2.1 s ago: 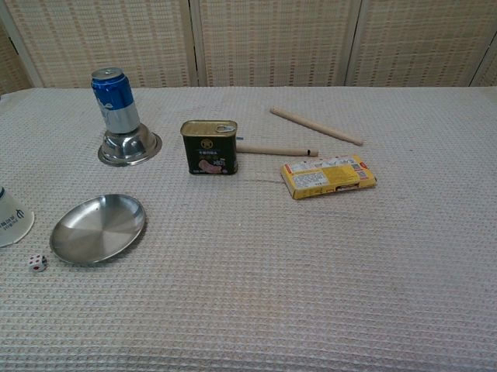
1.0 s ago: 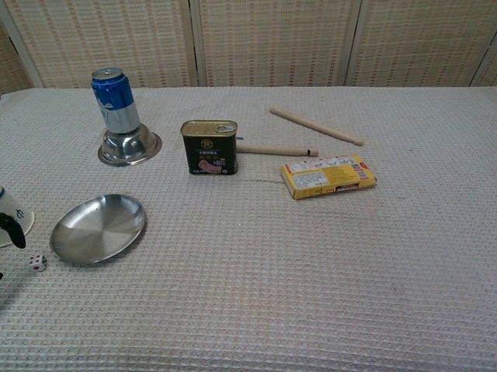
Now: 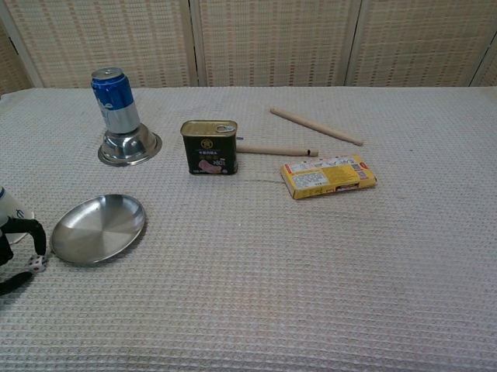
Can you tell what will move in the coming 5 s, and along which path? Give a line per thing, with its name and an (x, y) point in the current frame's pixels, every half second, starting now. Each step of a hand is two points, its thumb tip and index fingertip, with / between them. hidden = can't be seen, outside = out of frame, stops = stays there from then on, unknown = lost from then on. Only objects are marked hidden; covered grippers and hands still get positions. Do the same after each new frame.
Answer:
small white die: (37, 263) (37, 267) (15, 243) (48, 216) (73, 225) (79, 226) (79, 226) (79, 226) (79, 226) (79, 226) hidden
white paper cup with blue stripe: (3, 214) (3, 214) (3, 214) (3, 214) (3, 214) (3, 214) (3, 214) (3, 214) (5, 211) (23, 199) (71, 204)
left robot hand: (30, 274)/(41, 253) (35, 275)/(43, 257) (12, 251)/(19, 234) (46, 224)/(53, 207) (71, 231)/(80, 214) (52, 204)/(67, 179) (0, 162)/(16, 126) (0, 202)/(4, 164) (0, 216)/(6, 181) (9, 205)/(25, 169) (52, 212)/(82, 175)

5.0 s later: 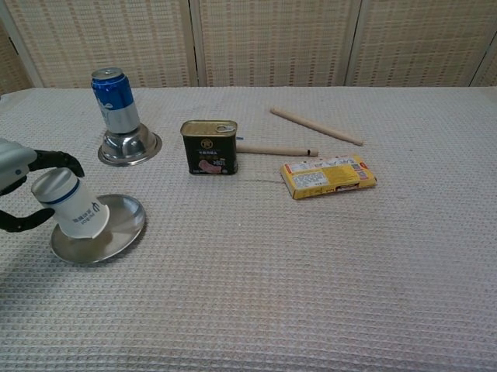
white paper cup with blue stripe: (71, 204) (86, 218) (92, 210) (88, 215) (80, 215) (85, 225) (86, 229) (80, 222) (81, 225) (74, 220) (50, 200)
round steel plate: (98, 229) (98, 229) (99, 231) (97, 230) (96, 232) (97, 240) (95, 241) (89, 239) (88, 243) stops
left robot hand: (52, 212)/(82, 175) (68, 225)/(98, 190) (74, 217)/(103, 183) (70, 221)/(100, 188) (62, 221)/(94, 188) (66, 232)/(100, 199) (68, 235)/(101, 202) (62, 229)/(95, 196) (62, 232)/(96, 198) (56, 227)/(89, 193) (31, 207)/(61, 174)

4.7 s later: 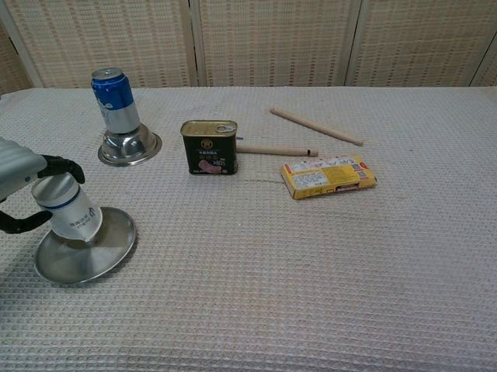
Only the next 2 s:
white paper cup with blue stripe: (68, 207) (38, 195) (14, 195) (9, 207) (14, 208)
left robot hand: (50, 215)/(82, 181) (19, 202)/(47, 168) (0, 202)/(20, 168) (0, 205)/(13, 169) (0, 194)/(15, 156)

